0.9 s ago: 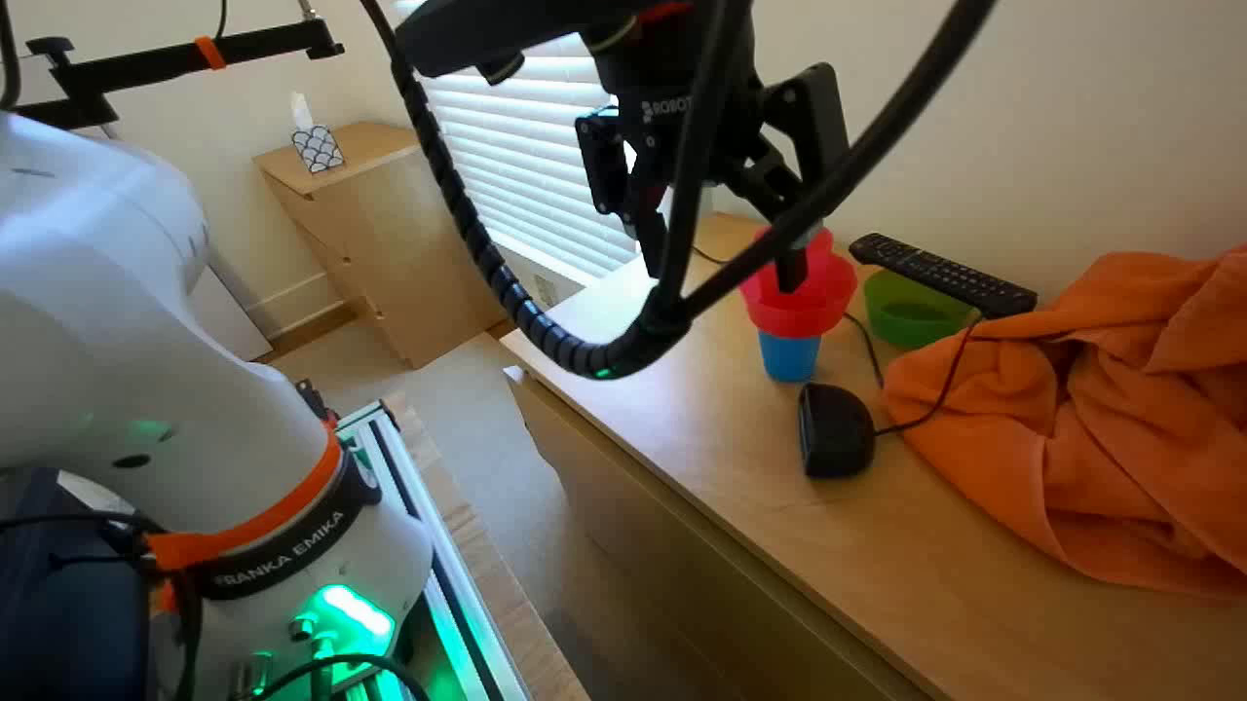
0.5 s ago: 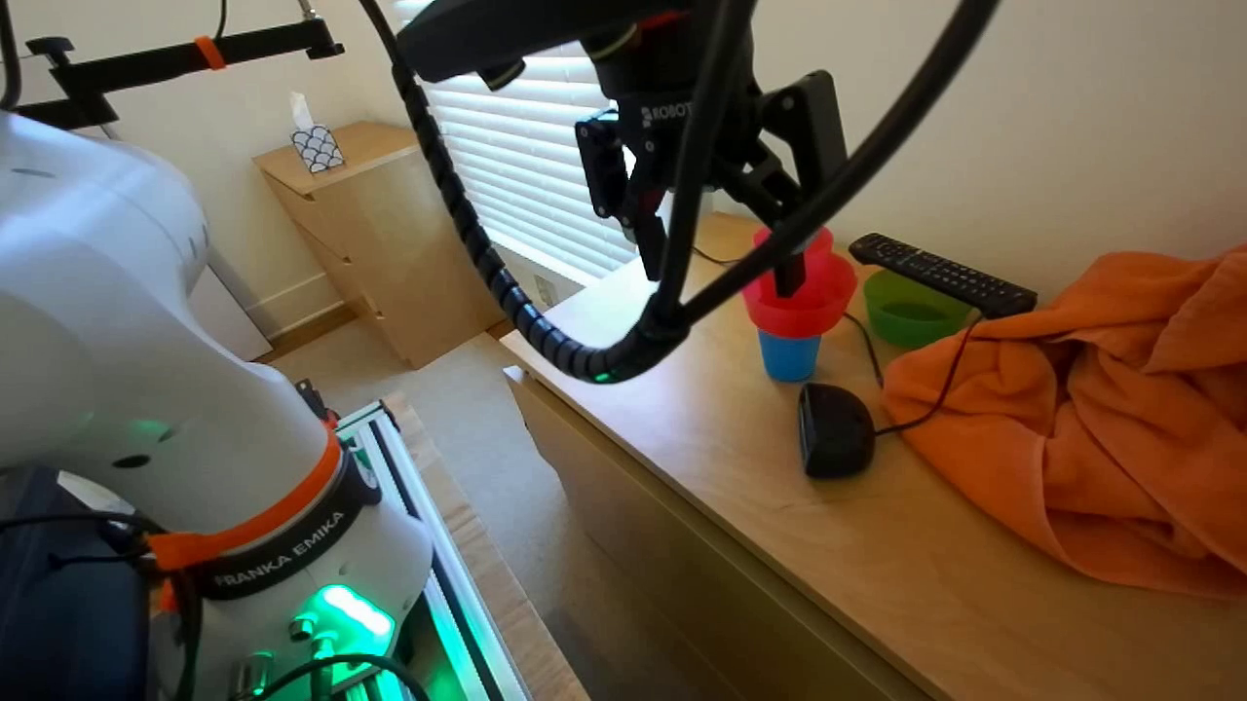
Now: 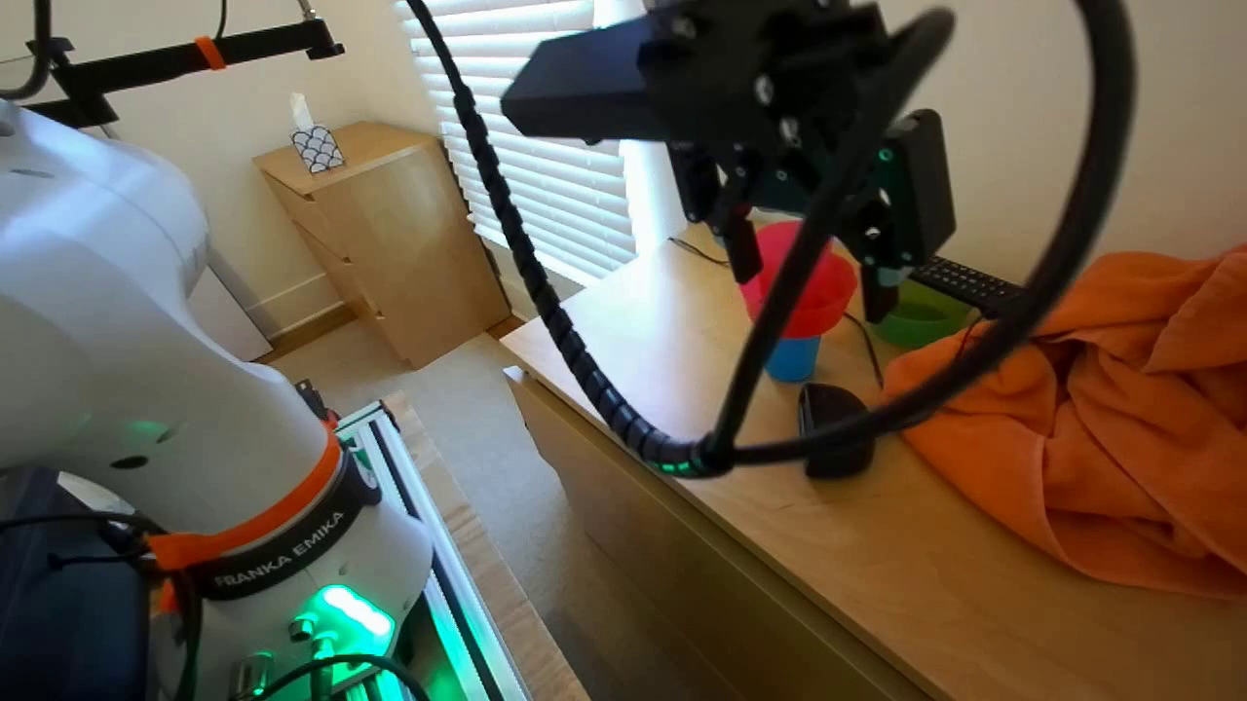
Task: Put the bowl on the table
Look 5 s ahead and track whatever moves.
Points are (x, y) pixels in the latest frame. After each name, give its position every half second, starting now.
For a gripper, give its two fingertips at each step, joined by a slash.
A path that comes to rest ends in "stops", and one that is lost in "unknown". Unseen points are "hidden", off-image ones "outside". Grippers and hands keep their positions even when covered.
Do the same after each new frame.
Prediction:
red plastic bowl: (797, 298) (797, 298) (797, 298) (797, 298) (797, 298) (796, 295) (792, 282) (788, 269) (774, 244) (732, 191) (722, 189)
pink plastic cup: (793, 265) (793, 265) (793, 265) (793, 265) (793, 265) (793, 263) (793, 251) (793, 240) (777, 220) (719, 174) (707, 173)
black two-finger gripper: (748, 280)/(877, 319) (830, 233)/(939, 281) (826, 226)/(926, 277) (825, 246)/(913, 293) (827, 269)/(902, 312) (829, 286)/(889, 323) (830, 275)/(872, 299) (832, 263)/(854, 276) (821, 237)/(828, 240) (771, 168)/(779, 170) (761, 167)/(769, 169)

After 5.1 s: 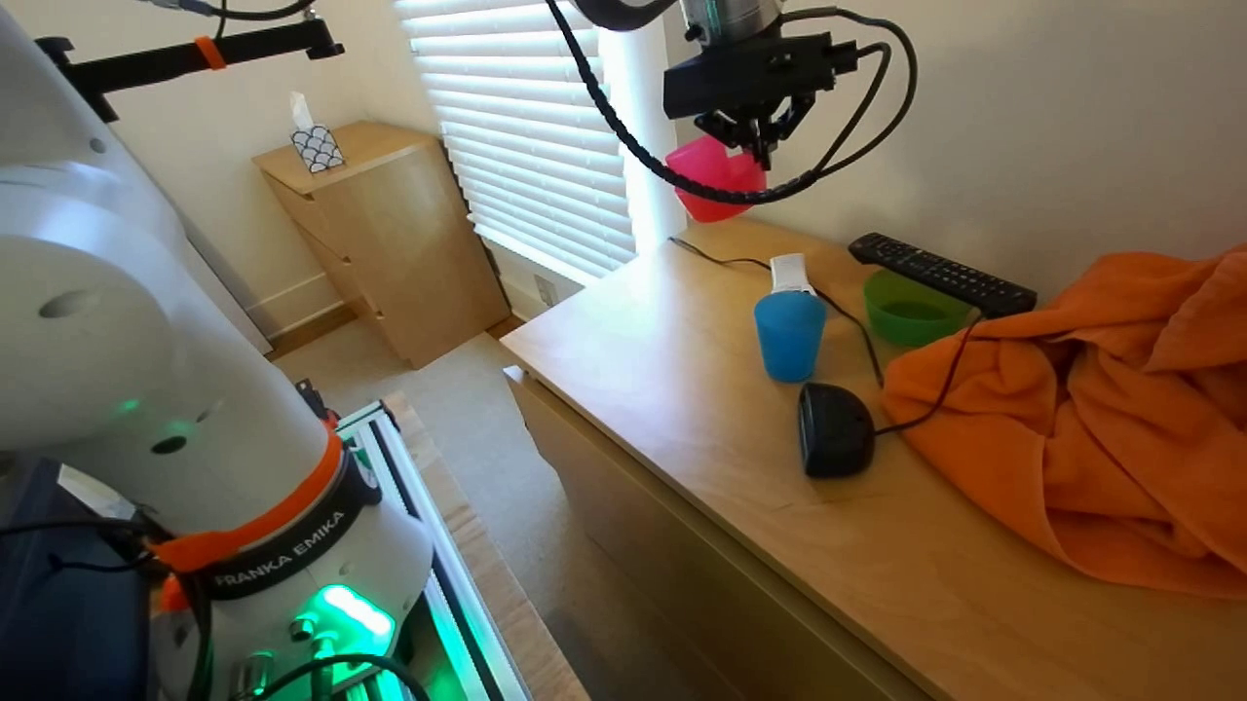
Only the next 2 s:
red plastic bowl: (721, 189) (696, 201) (680, 232) (674, 292) (674, 292)
pink plastic cup: (705, 173) (682, 189) (666, 219) (661, 276) (661, 276)
black two-finger gripper: (760, 167)/(768, 169) (728, 181)/(736, 181) (709, 214)/(716, 214) (703, 269)/(721, 266) (694, 251)/(733, 243)

